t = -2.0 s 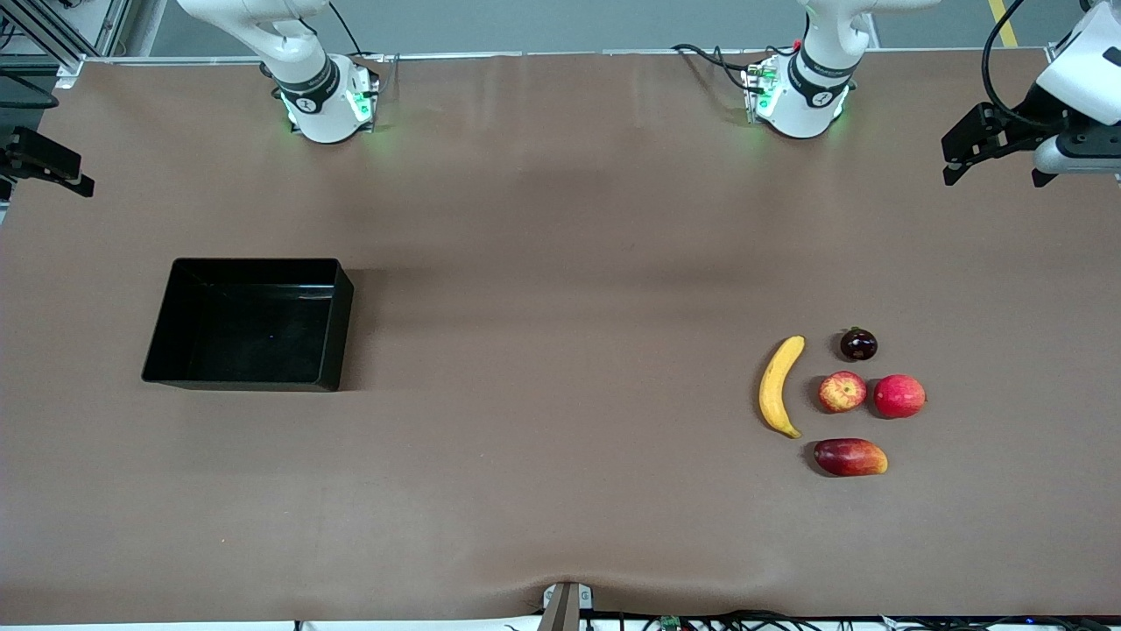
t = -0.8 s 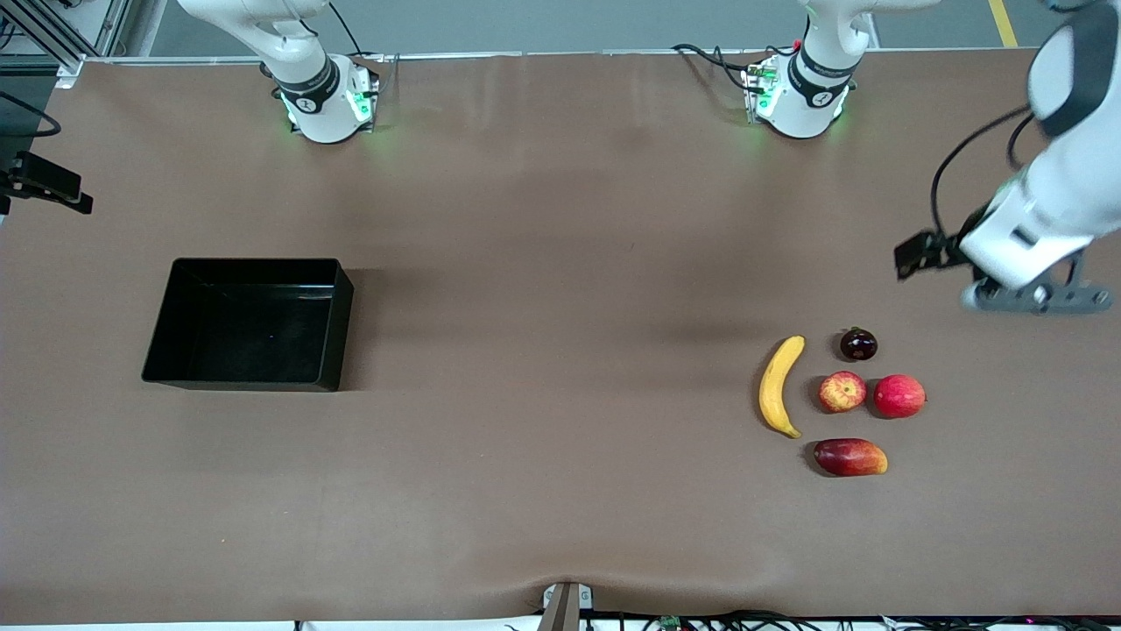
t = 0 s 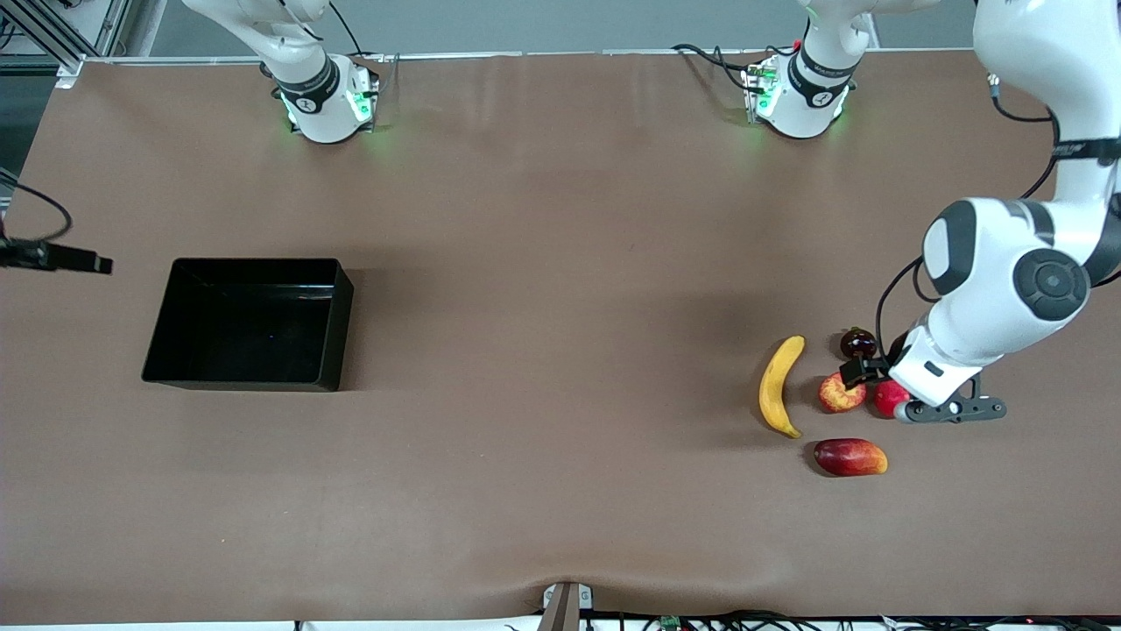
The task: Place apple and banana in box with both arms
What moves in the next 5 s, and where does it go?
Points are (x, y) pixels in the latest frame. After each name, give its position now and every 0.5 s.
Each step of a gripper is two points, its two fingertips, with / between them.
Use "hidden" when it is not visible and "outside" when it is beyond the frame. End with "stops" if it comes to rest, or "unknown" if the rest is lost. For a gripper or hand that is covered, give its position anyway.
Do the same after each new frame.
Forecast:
black box: (249, 324) (249, 324) (249, 324) (249, 321) (249, 312) (260, 311) (340, 318) (460, 322) (514, 320) (568, 317) (590, 315)
red-yellow apple: (843, 391) (843, 391) (843, 391) (842, 391) (839, 392) (839, 393) (839, 393) (838, 392) (824, 377) (810, 362) (737, 336)
robot's left gripper: (849, 386)/(904, 383) (832, 395)/(881, 391) (825, 391)/(873, 387) (817, 391)/(864, 387) (816, 393)/(862, 389) (819, 394)/(865, 389) (819, 394)/(865, 389) (823, 395)/(859, 391) (824, 396)/(861, 392) (816, 366)/(857, 365) (715, 335)/(754, 328)
robot's right gripper: (49, 261)/(107, 267) (97, 316)/(148, 318) (114, 341)/(159, 337) (145, 330)/(171, 326) (161, 323)/(164, 322) (172, 322)/(174, 322) (250, 334)/(252, 333) (370, 335)/(373, 335) (476, 320)/(479, 320) (499, 313)/(512, 313) (470, 328)/(516, 330)

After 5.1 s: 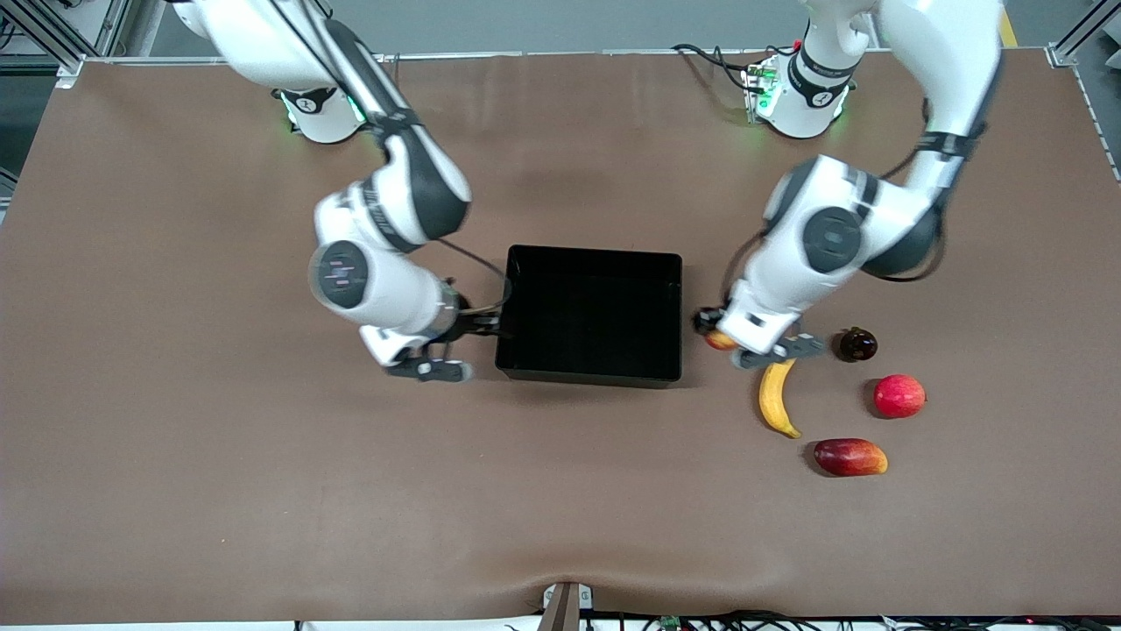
red-yellow apple: (723, 331) (640, 304) hidden hidden (632, 308) stops
yellow banana: (778, 386) (778, 386) (778, 386) (778, 386) (778, 386) (778, 386) (778, 386) (778, 386) (777, 384) (769, 378) (719, 353)
robot's left gripper: (701, 330)/(740, 321) (624, 304)/(660, 291) (612, 317)/(645, 303) (610, 319)/(649, 303) (624, 320)/(670, 298) (716, 360)/(768, 341) (769, 374)/(822, 367) (753, 387)/(800, 386) (763, 387)/(784, 387) (754, 385)/(773, 387) (703, 339)/(725, 342)
robot's right gripper: (457, 329)/(506, 332) (296, 323)/(353, 333) (147, 294)/(208, 299) (43, 218)/(112, 225) (37, 210)/(105, 215) (38, 212)/(107, 217) (37, 212)/(106, 216) (37, 212)/(107, 216) (35, 215)/(106, 214) (32, 215)/(103, 213) (26, 213)/(97, 213)

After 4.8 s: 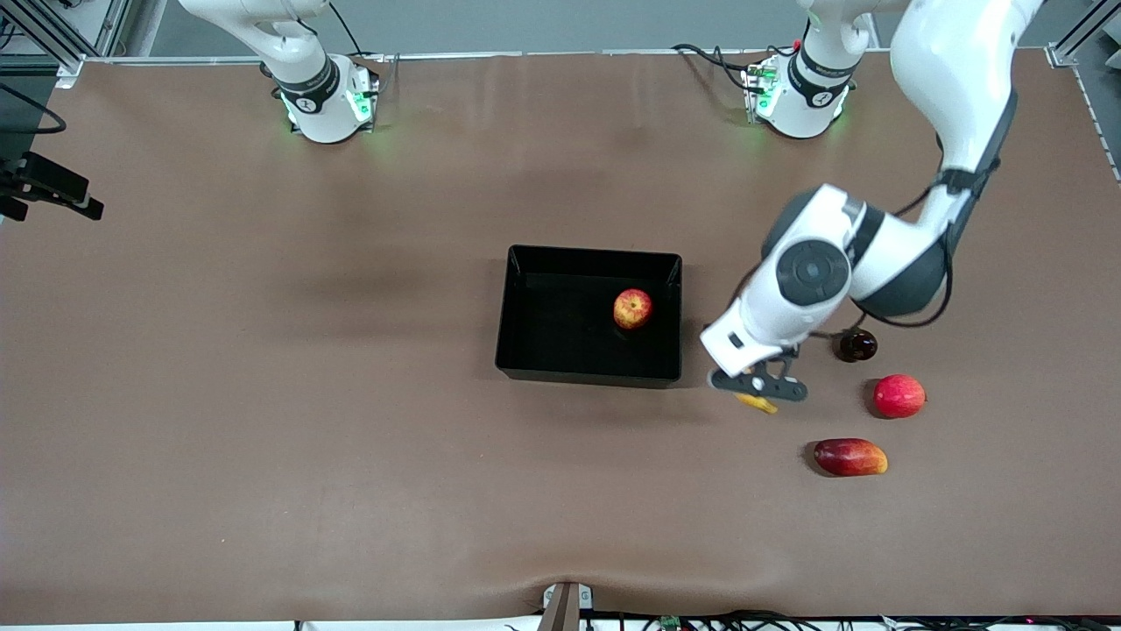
yellow banana: (748, 366) (655, 321) (580, 314) (563, 317) stops
robot's left gripper: (724, 353)/(745, 356) (629, 314)/(651, 316) (554, 314)/(573, 314) (540, 320)/(558, 320) (539, 322)/(556, 322) (526, 332)/(566, 332) (619, 357)/(675, 350) (761, 355)/(826, 343) (886, 302)/(960, 290) (916, 240)/(994, 231) (923, 194)/(1001, 187)

